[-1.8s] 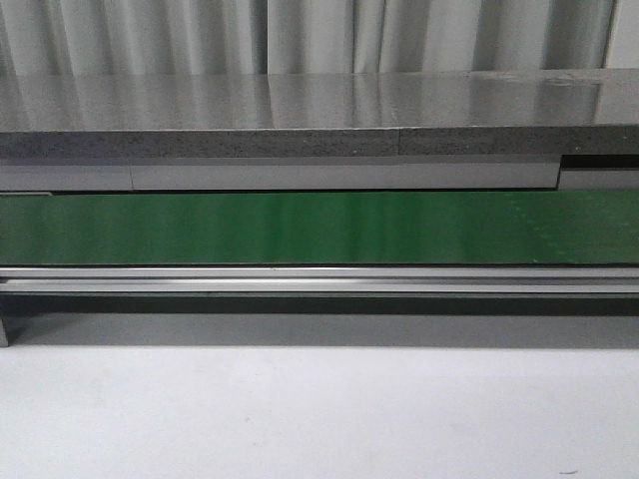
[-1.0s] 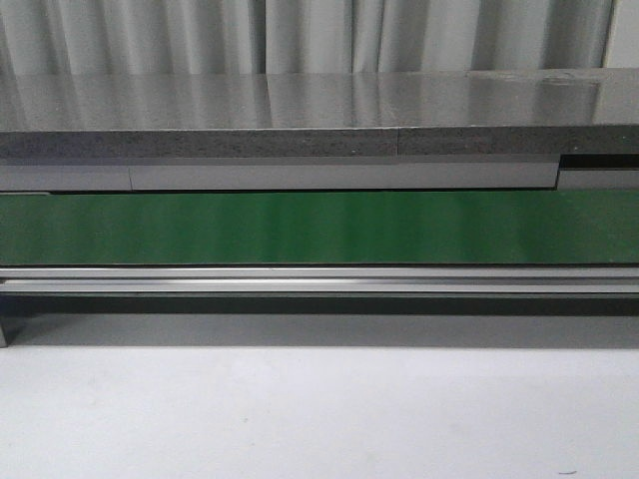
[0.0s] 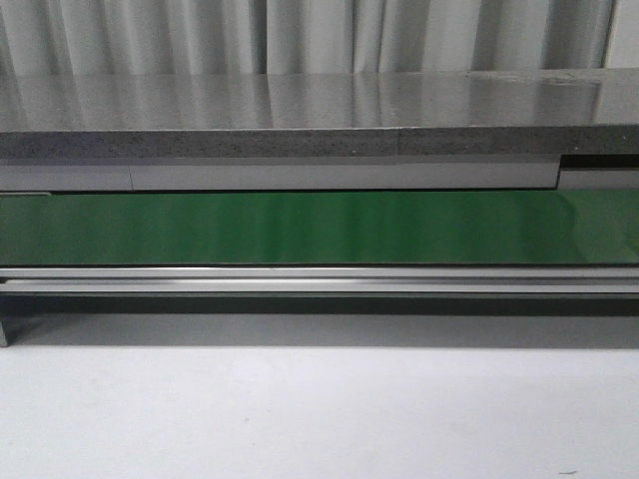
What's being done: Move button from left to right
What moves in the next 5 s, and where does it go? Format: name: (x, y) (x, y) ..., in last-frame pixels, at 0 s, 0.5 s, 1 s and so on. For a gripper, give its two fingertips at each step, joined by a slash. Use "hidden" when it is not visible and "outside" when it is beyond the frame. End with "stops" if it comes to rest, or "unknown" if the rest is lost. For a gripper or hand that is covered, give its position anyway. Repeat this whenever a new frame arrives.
black push button with yellow cap: hidden hidden hidden hidden hidden hidden hidden hidden hidden (8, 207) (27, 217)

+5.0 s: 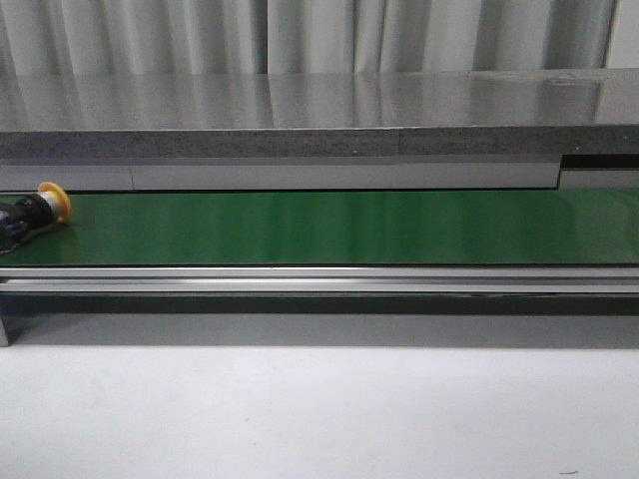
black push button with yellow cap: (27, 217) (56, 220) (101, 220) (147, 220) (195, 220) (242, 220) (289, 220) (338, 219) (384, 219) (433, 217) (476, 217)
robot's right gripper: outside outside outside outside outside outside outside outside (603, 70)/outside (469, 148)/(541, 161) (444, 209)/(513, 217)

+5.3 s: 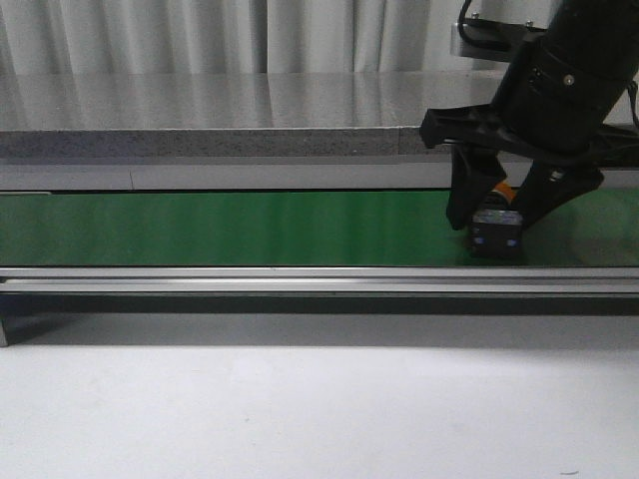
black push button with yellow cap: (495, 219) (523, 213) hidden hidden hidden hidden hidden hidden hidden hidden hidden
robot's right gripper: (458, 225)/(507, 230) (494, 195)/(537, 196) outside outside outside outside outside (622, 48)/outside outside outside outside

